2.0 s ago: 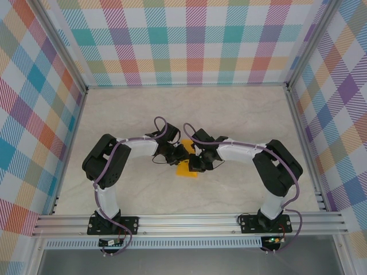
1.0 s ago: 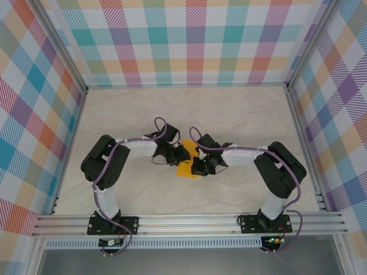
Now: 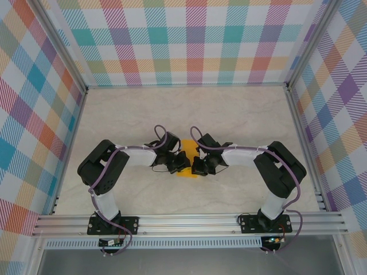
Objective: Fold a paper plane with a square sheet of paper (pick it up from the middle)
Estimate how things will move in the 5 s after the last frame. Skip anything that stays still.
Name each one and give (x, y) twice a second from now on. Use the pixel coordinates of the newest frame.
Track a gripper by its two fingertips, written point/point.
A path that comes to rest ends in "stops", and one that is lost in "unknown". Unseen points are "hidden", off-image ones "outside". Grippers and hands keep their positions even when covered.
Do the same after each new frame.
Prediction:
robot's left gripper: (190, 168)/(190, 168) (189, 167)/(189, 166) (181, 160)/(181, 159) (172, 149)/(173, 148) (186, 160)/(187, 160) (184, 160)/(184, 159) (184, 160)/(184, 160) (185, 160)/(185, 160) (185, 160)/(185, 160) (185, 154)/(189, 152) (177, 159)/(182, 155)
robot's right gripper: (193, 174)/(193, 174) (193, 174)/(193, 174) (192, 174)/(192, 174) (192, 174)/(192, 174) (192, 174)/(192, 174) (192, 174)/(192, 174) (186, 166)/(186, 166) (188, 169)/(188, 169) (196, 178)/(196, 178) (196, 163)/(201, 164) (194, 152)/(200, 153)

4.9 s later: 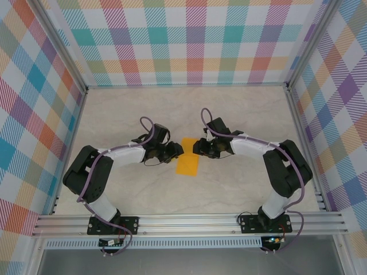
orange sheet of paper: (189, 156) (189, 156) (189, 156) (189, 156) (190, 156) (184, 152) (175, 146) (166, 140) (165, 141) (167, 144) (169, 146)
robot's left gripper: (178, 156)/(183, 153) (180, 157)/(185, 154) (181, 159)/(186, 156) (181, 160)/(186, 157) (185, 160)/(188, 158) (186, 159)/(188, 159) (185, 154)/(185, 153) (172, 138)/(172, 138) (166, 135)/(166, 135) (173, 149)/(173, 149) (179, 155)/(179, 155)
robot's right gripper: (194, 152)/(201, 154) (193, 154)/(198, 155) (193, 157)/(195, 157) (195, 156)/(196, 156) (195, 156)/(196, 156) (196, 155)/(197, 156) (200, 144)/(215, 146) (216, 139)/(235, 144) (224, 141)/(243, 149) (233, 146)/(252, 156) (232, 147)/(251, 157)

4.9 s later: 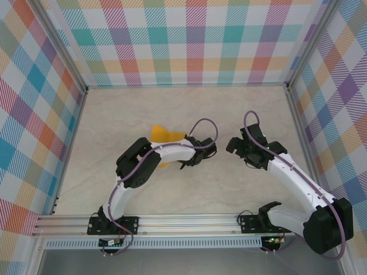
orange sheet of paper: (167, 146) (173, 147) (175, 148) (175, 149) (175, 151) (185, 158) (191, 162) stops
robot's left gripper: (179, 155)/(179, 155) (183, 155)/(190, 157) (168, 145)/(183, 144) (133, 158)/(149, 148) (130, 164)/(146, 152) (137, 162)/(152, 151) (172, 155)/(180, 151) (188, 151)/(193, 149) (188, 151)/(193, 149) (188, 151)/(193, 149) (191, 151)/(195, 149)
robot's right gripper: (232, 147)/(251, 157) (232, 148)/(251, 157) (210, 143)/(226, 149) (162, 137)/(178, 139) (162, 147)/(177, 149) (176, 163)/(191, 161) (192, 158)/(208, 161) (196, 169)/(208, 176) (193, 174)/(200, 179) (196, 179)/(198, 180) (201, 176)/(201, 176)

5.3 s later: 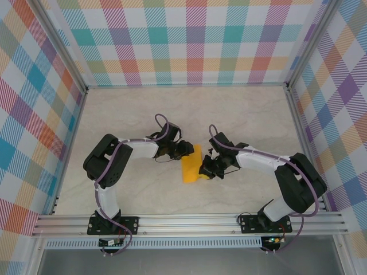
robot's left gripper: (189, 155)/(194, 152) (189, 154)/(194, 152) (189, 161)/(194, 159) (187, 163)/(192, 161) (185, 150)/(189, 149) (186, 153)/(190, 151) (186, 153)/(190, 151) (185, 153)/(190, 152) (180, 153)/(184, 151) (175, 163)/(179, 161) (181, 169)/(184, 167)
robot's right gripper: (200, 176)/(200, 176) (199, 175)/(199, 175) (199, 176)/(199, 176) (196, 170)/(196, 170) (195, 168)/(195, 168) (192, 166)/(192, 166) (190, 165)/(190, 165) stops

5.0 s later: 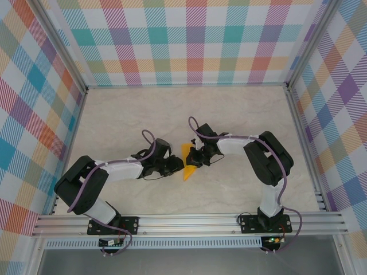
robot's left gripper: (181, 168)/(184, 167) (185, 170)/(187, 169) (186, 173)/(188, 172) (185, 176)/(187, 175) (185, 173)/(187, 172) (187, 175)/(189, 174) (186, 176)/(189, 175) stops

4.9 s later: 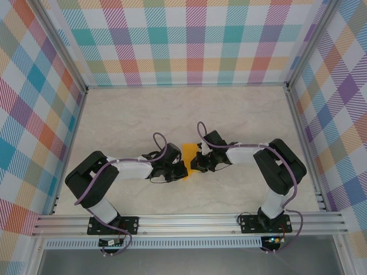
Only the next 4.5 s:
robot's left gripper: (186, 176)/(186, 175) (185, 175)/(186, 175) (185, 176)/(186, 175) (185, 174)/(186, 174) (185, 174)/(186, 174) (185, 173)/(186, 173) (190, 170)/(192, 170) (190, 171)/(191, 171) (192, 171)/(194, 171) (189, 173)/(190, 173)
robot's right gripper: (190, 169)/(191, 170) (191, 169)/(192, 170) (196, 165)/(196, 165) (206, 156)/(207, 156) (196, 159)/(197, 159) (194, 165)/(195, 165) stops

